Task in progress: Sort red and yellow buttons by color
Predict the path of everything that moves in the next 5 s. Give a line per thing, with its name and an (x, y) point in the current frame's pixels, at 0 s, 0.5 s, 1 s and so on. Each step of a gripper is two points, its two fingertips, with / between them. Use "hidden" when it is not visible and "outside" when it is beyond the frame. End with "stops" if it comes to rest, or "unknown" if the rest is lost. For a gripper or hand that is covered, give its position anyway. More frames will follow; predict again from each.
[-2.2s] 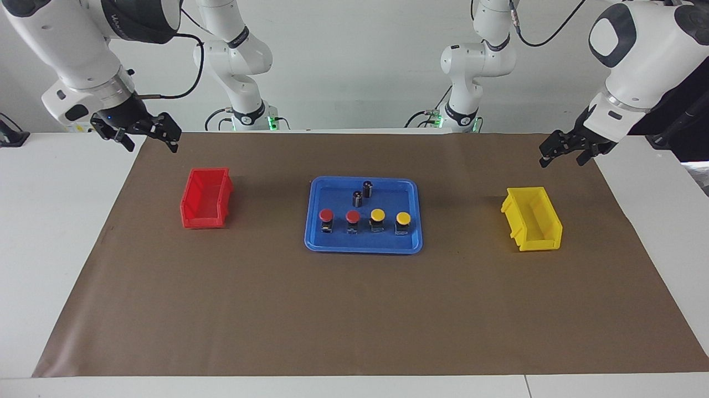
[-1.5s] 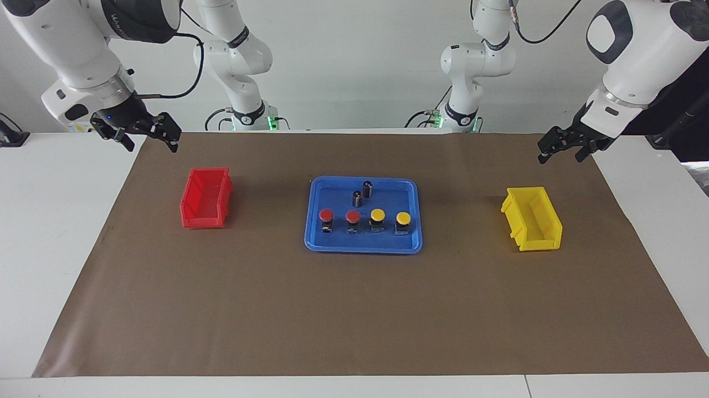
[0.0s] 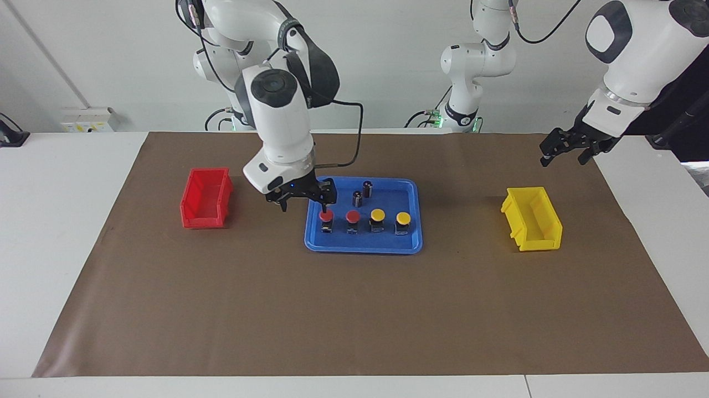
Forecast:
red push button: (326, 220) (326, 220) (326, 220) (326, 220) (326, 220) (326, 220) (322, 219) (293, 213) (215, 195) (203, 186) (204, 186)
robot's left gripper: (546, 163)/(581, 161) (547, 164)/(582, 161) (547, 164)/(582, 162) (547, 164)/(582, 162) (547, 164)/(583, 162) (547, 164)/(583, 162) (548, 164)/(583, 162) (548, 164)/(583, 162) (509, 181)/(544, 177) (403, 212)/(434, 207) (397, 222)/(422, 218)
robot's right gripper: (285, 209)/(322, 210) (306, 212)/(338, 212) (308, 216)/(339, 215) (310, 221)/(339, 219) (318, 220)/(343, 218) (319, 220)/(340, 219) (322, 220)/(334, 219) (290, 214)/(303, 213) (198, 190)/(212, 189) stops

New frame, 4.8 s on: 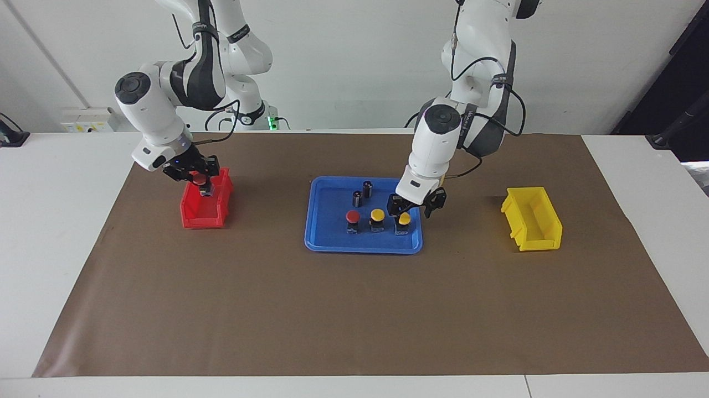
yellow push button: (402, 222) (402, 222) (402, 222) (425, 213) (504, 211) (525, 207) stops
robot's left gripper: (397, 221)/(425, 217) (392, 221)/(416, 217) (396, 221)/(409, 219) (419, 208)/(433, 204) (518, 208)/(532, 205) (540, 199)/(554, 197) (528, 205)/(541, 203) (528, 205)/(540, 203) (528, 203)/(554, 199) (543, 181)/(575, 177) (546, 161)/(583, 162)
robot's right gripper: (197, 184)/(210, 183) (199, 187)/(211, 185) (203, 188)/(214, 187) (204, 188)/(216, 187) (200, 189)/(218, 186) (192, 184)/(213, 181) (229, 191)/(257, 188) (324, 220)/(351, 220) (338, 228)/(363, 228) (338, 222)/(362, 222) (340, 219)/(362, 219)

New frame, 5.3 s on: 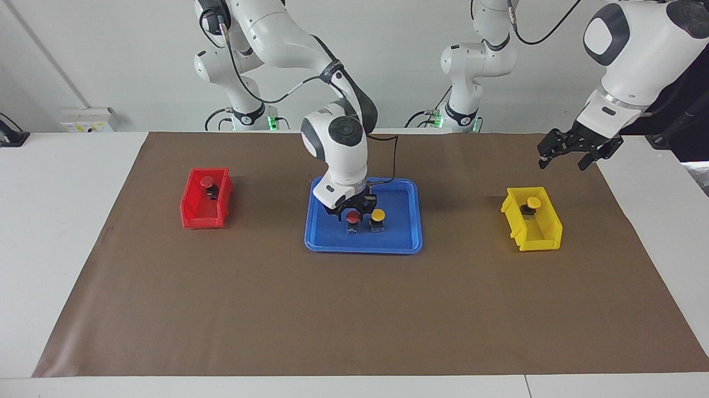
red push button: (352, 221) (352, 221) (344, 218) (277, 202) (205, 192) (197, 197) (203, 200) stops
yellow push button: (377, 220) (377, 220) (377, 220) (377, 220) (377, 220) (377, 220) (377, 220) (377, 220) (390, 219) (485, 223) (541, 226)
robot's left gripper: (544, 165)/(581, 167) (541, 171)/(578, 173) (535, 170)/(572, 173) (534, 172)/(572, 174) (446, 190)/(481, 190) (375, 208)/(405, 205) (365, 221)/(392, 218) (366, 220)/(386, 217) (376, 222)/(389, 219) (477, 218)/(492, 216) (552, 222)/(566, 222)
robot's right gripper: (341, 219)/(361, 219) (343, 221)/(362, 221) (347, 220)/(360, 220) (266, 196)/(282, 195) (183, 188)/(198, 184) (191, 193)/(204, 190) (196, 198)/(209, 194) (198, 200)/(211, 196) (199, 201)/(212, 198) (200, 202)/(213, 199) (190, 200)/(212, 194)

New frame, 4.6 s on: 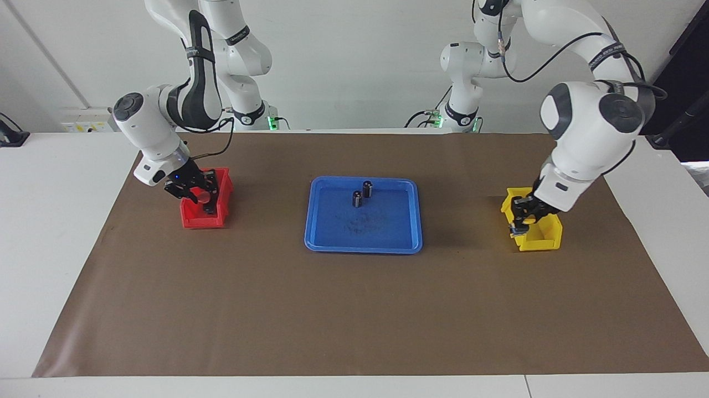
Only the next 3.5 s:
yellow push button: (522, 226) (548, 227) (545, 228) (541, 229) stops
robot's left gripper: (516, 222)/(530, 220) (550, 222)/(564, 222) (541, 223)/(554, 223) (535, 229)/(549, 229) (540, 225)/(561, 225) (549, 212)/(581, 213) (549, 189)/(587, 194) (552, 178)/(592, 183)
robot's right gripper: (198, 202)/(214, 198) (183, 199)/(208, 192) (151, 177)/(188, 170) (113, 153)/(156, 147) (114, 146)/(157, 143) stops

